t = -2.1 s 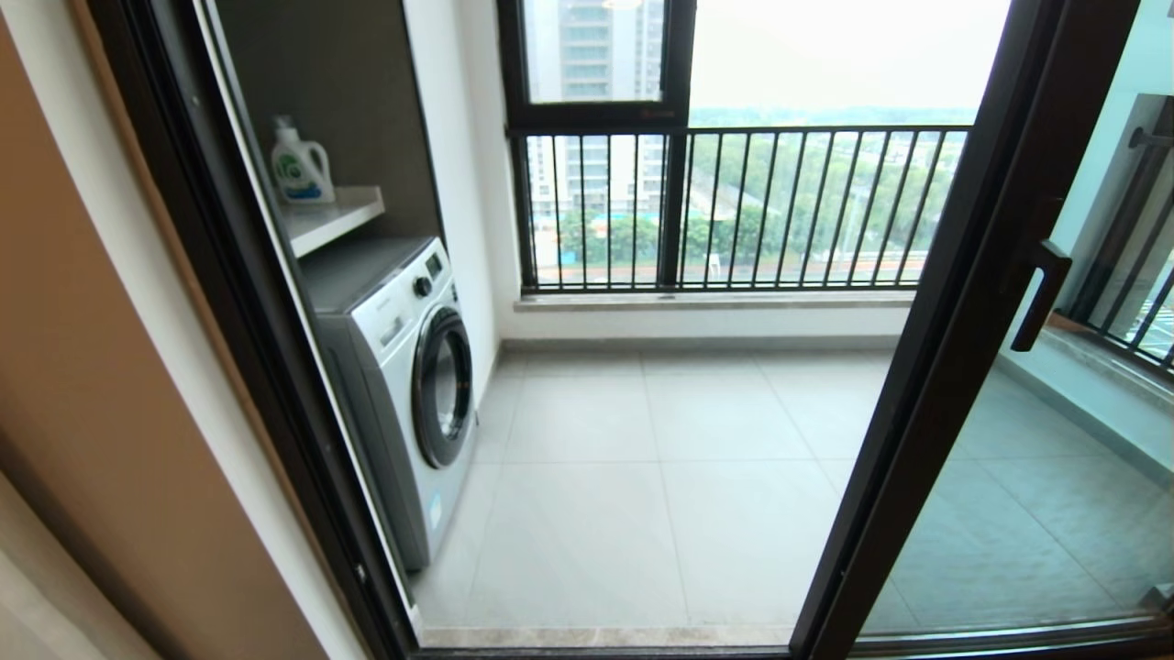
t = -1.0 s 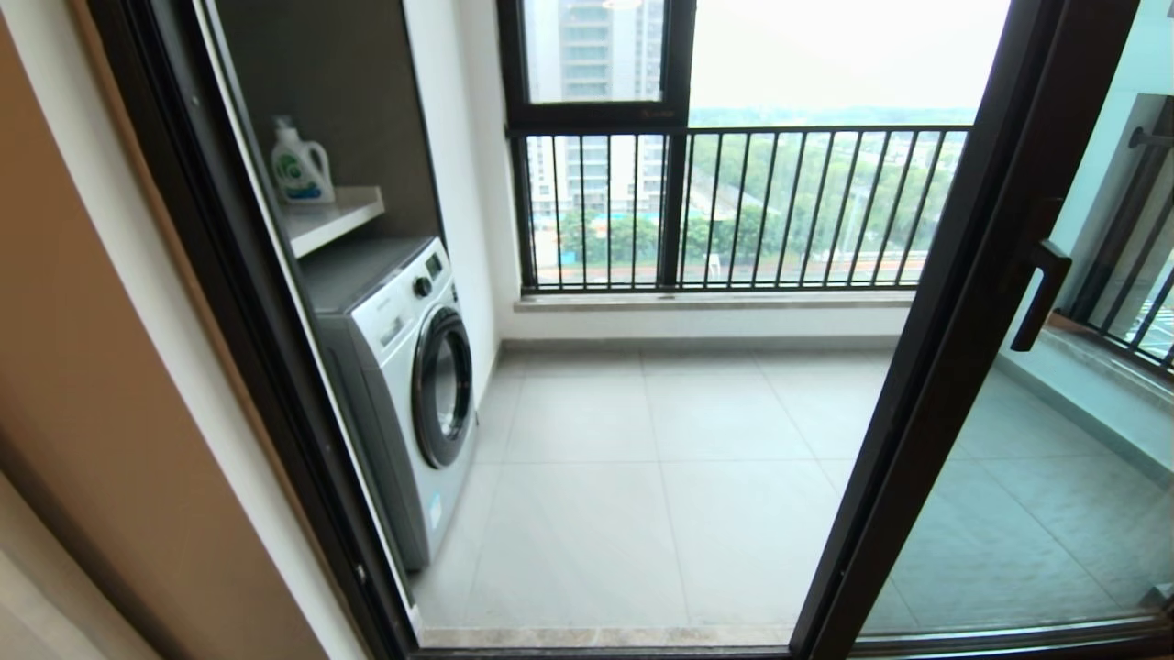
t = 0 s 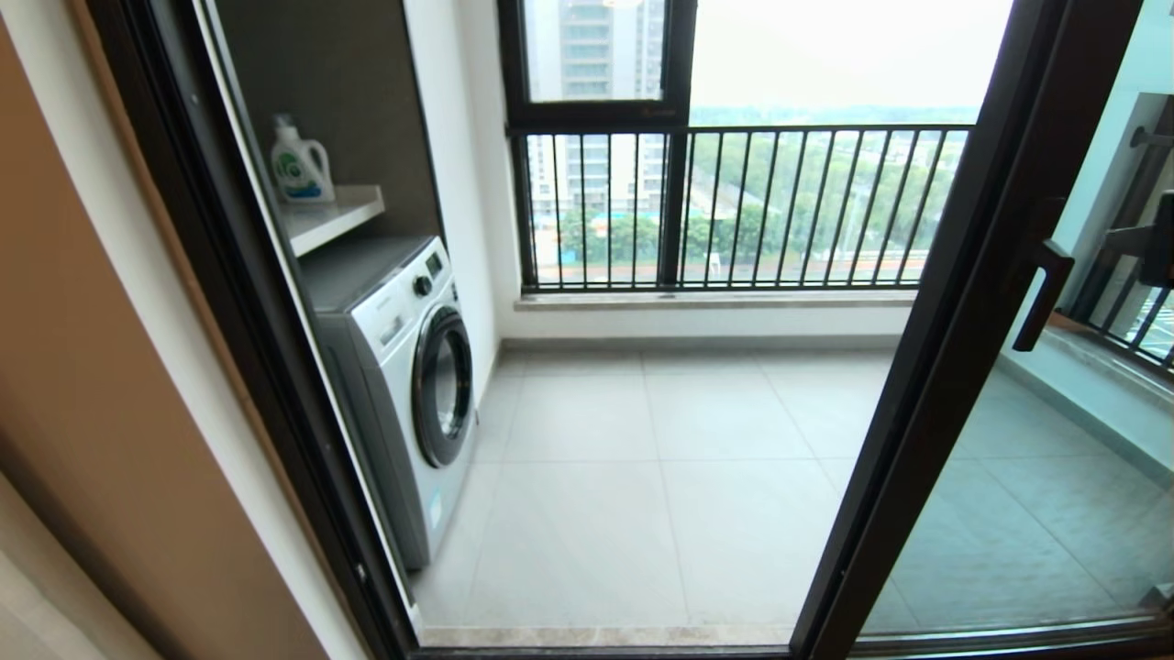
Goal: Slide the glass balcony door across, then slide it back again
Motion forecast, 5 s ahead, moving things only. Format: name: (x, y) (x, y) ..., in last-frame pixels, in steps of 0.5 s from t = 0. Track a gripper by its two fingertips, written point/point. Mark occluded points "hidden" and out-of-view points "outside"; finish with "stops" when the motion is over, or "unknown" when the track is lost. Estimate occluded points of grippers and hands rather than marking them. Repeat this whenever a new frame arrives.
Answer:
right gripper: (1108, 235)/(1108, 242) (1107, 238)/(1107, 245) (1107, 241)/(1107, 248) (1105, 245)/(1105, 252) (1089, 257)/(1089, 264) (1072, 269)/(1072, 276) (1067, 270)/(1067, 277) (1063, 271)/(1063, 278) (1067, 269)/(1067, 277) (1077, 266)/(1077, 273) (1065, 270)/(1065, 277)

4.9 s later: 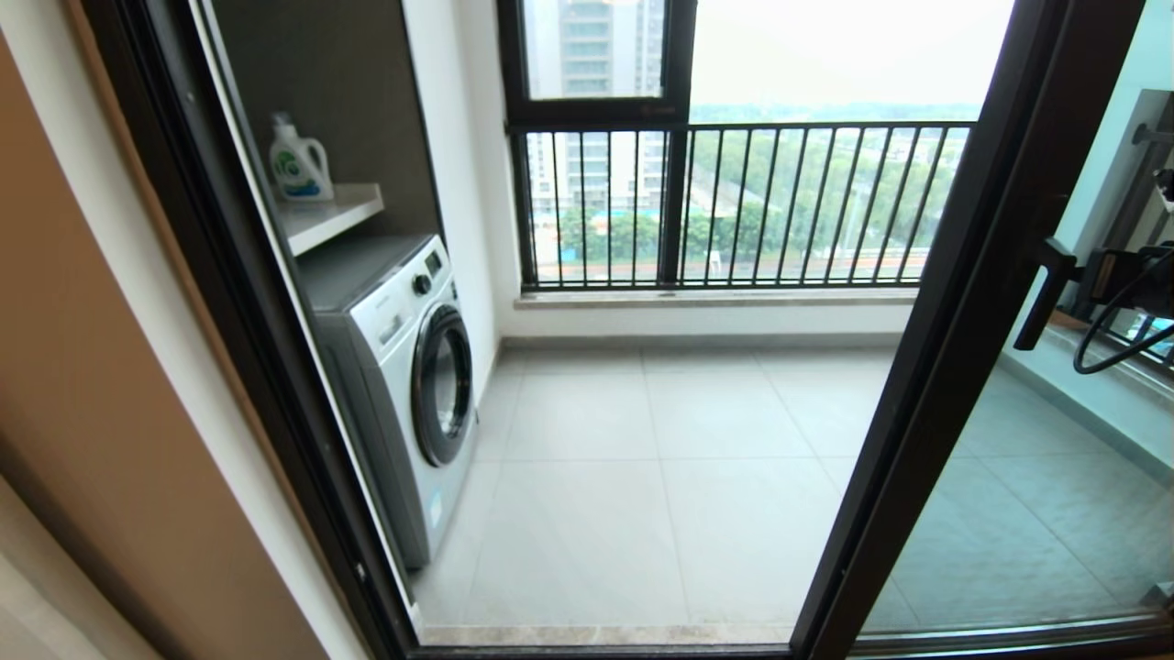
black-framed sliding glass door: (1042, 363) (1042, 363) (1042, 363) (1042, 363) (1040, 363) (1037, 361) (1027, 359) (1017, 356) (1008, 354) stops
right gripper: (1066, 269)/(1066, 277) (1062, 272)/(1062, 279) (1059, 275)/(1059, 282) (1057, 275)/(1057, 282) (1055, 275)/(1055, 282) (1048, 275)/(1048, 282) (1020, 274)/(1020, 282) (990, 274)/(990, 282) (964, 273)/(964, 282) stops

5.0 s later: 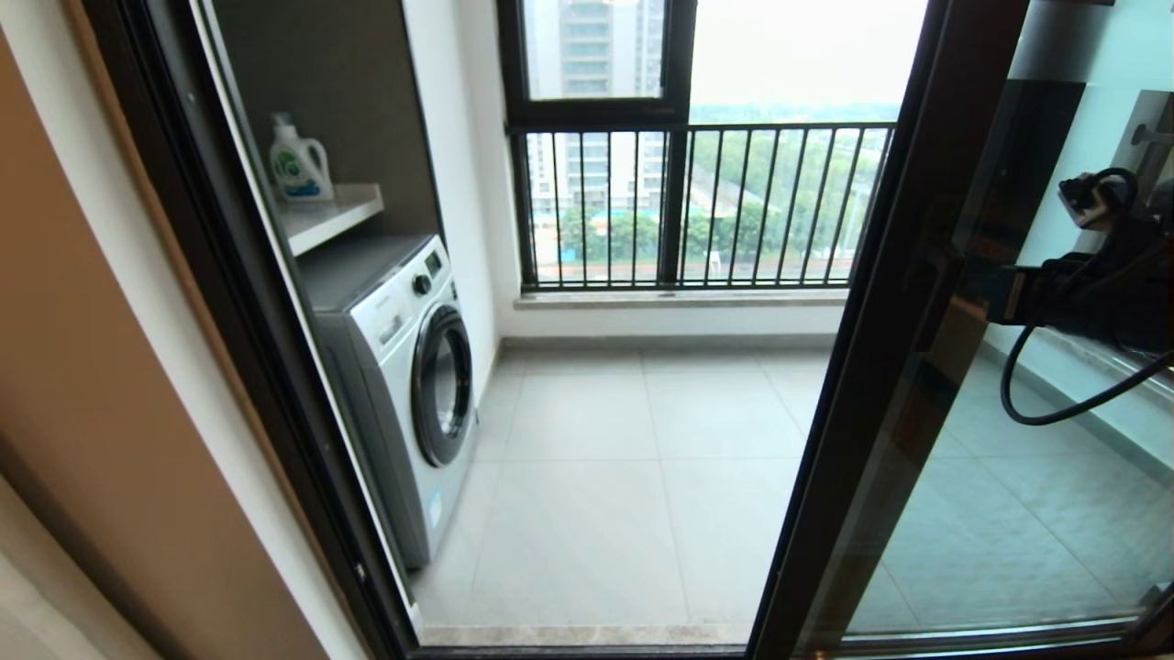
black-framed sliding glass door: (1002, 352) (1002, 352) (1002, 352) (1002, 352) (1002, 352) (1002, 352) (1002, 352) (999, 351) (993, 350) (984, 348) (975, 346)
right gripper: (956, 275)/(956, 284) (949, 284)/(949, 293) (926, 286)/(926, 295) (969, 259)/(969, 267) (1024, 229)/(1024, 237) (981, 245)/(981, 253) (954, 257)/(954, 264) (946, 260)/(946, 267) (932, 264)/(932, 271) (906, 268)/(906, 276) (878, 270)/(878, 278)

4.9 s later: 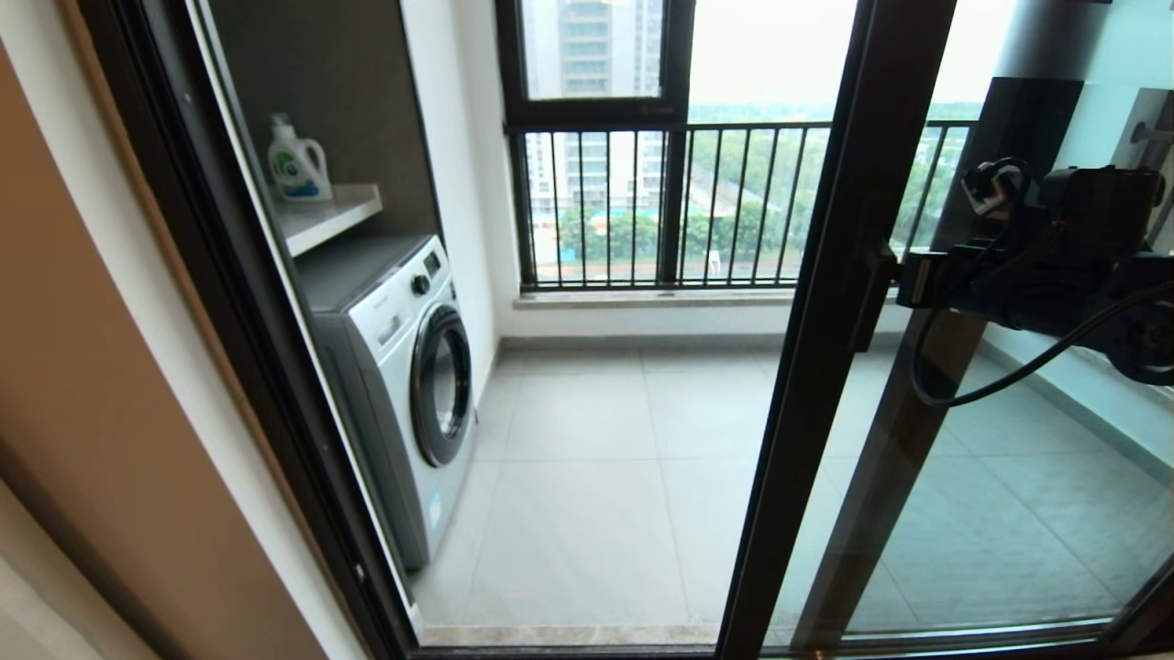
black-framed sliding glass door: (978, 346) (967, 343) (959, 341) (954, 339) (947, 337) (941, 335) (941, 335) (939, 335) stops
right gripper: (886, 269)/(886, 277) (855, 273)/(855, 280) (835, 275)/(835, 282) (823, 280)/(823, 287) (807, 285)/(807, 293) (793, 293)/(793, 300) (783, 306)/(783, 313) (779, 308)/(779, 315) (770, 310)/(770, 317) (765, 296)/(765, 303) (760, 282)/(760, 290)

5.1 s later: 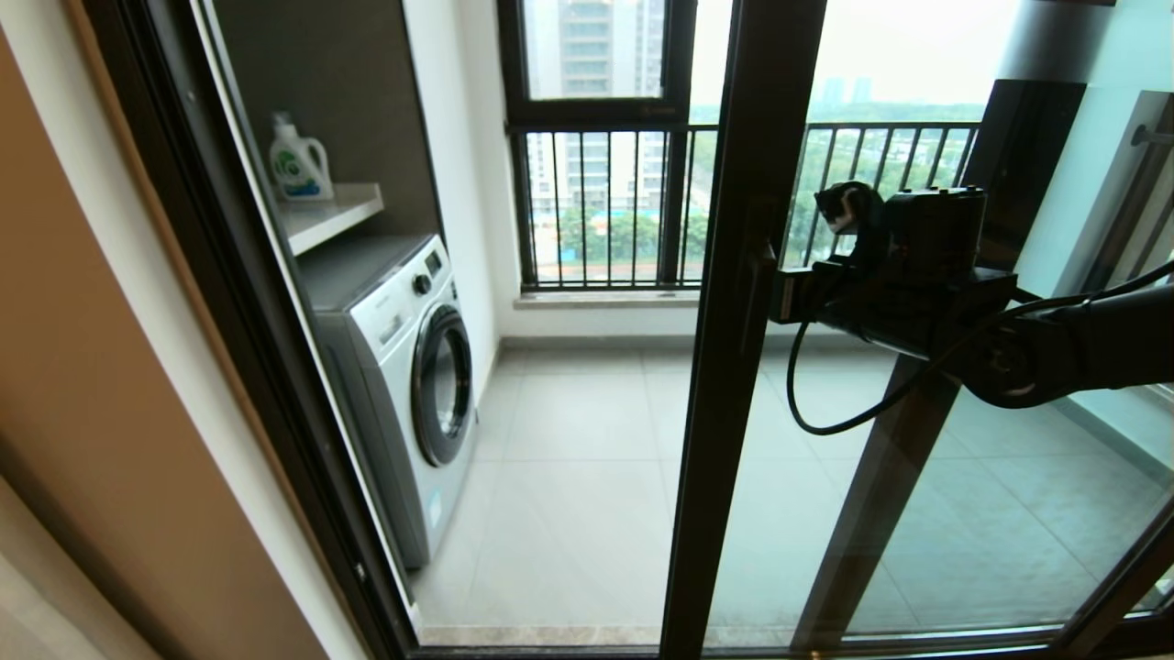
black-framed sliding glass door: (930, 332) (927, 332) (920, 330) (907, 327) (900, 325) (889, 322) (876, 320) stops
right gripper: (759, 280)/(759, 288) (753, 280)/(753, 288) (736, 284)/(736, 291) (706, 294)/(706, 302) (685, 298)/(685, 306) (661, 303)/(661, 310) (638, 312)/(638, 319) (684, 317)/(684, 325) (918, 308)/(918, 316) (1075, 302)/(1075, 310) outside

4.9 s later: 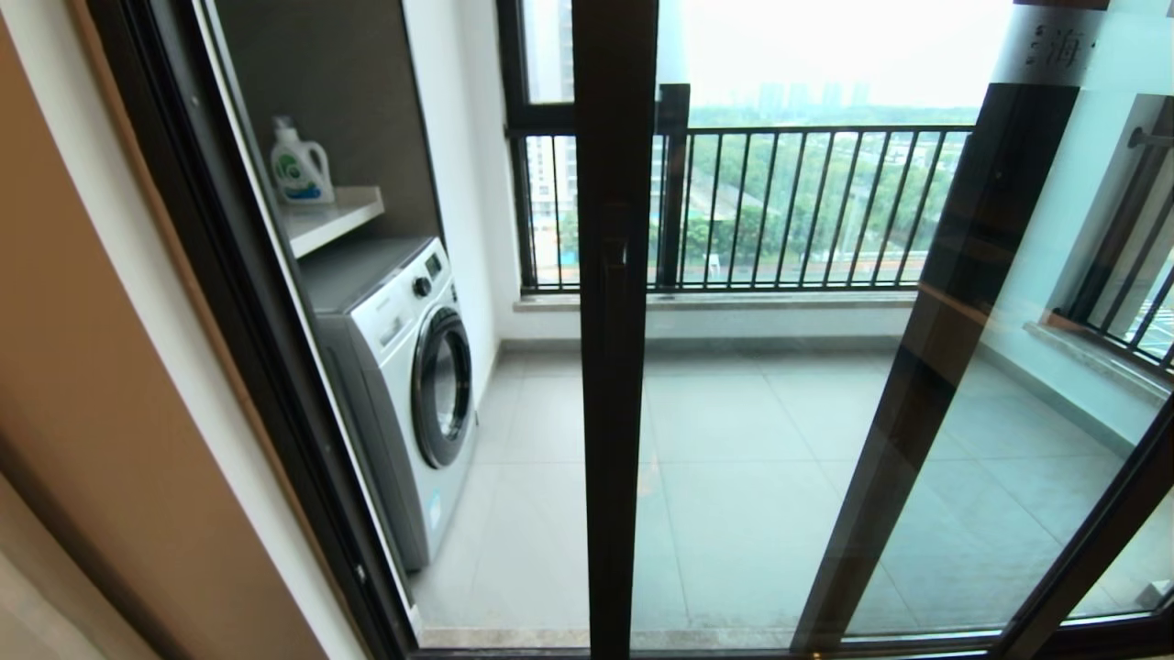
left gripper: outside outside outside outside outside outside outside (127, 330)/(132, 345) (335, 300)/(339, 313) (559, 269)/(561, 278) (663, 262)/(664, 271)

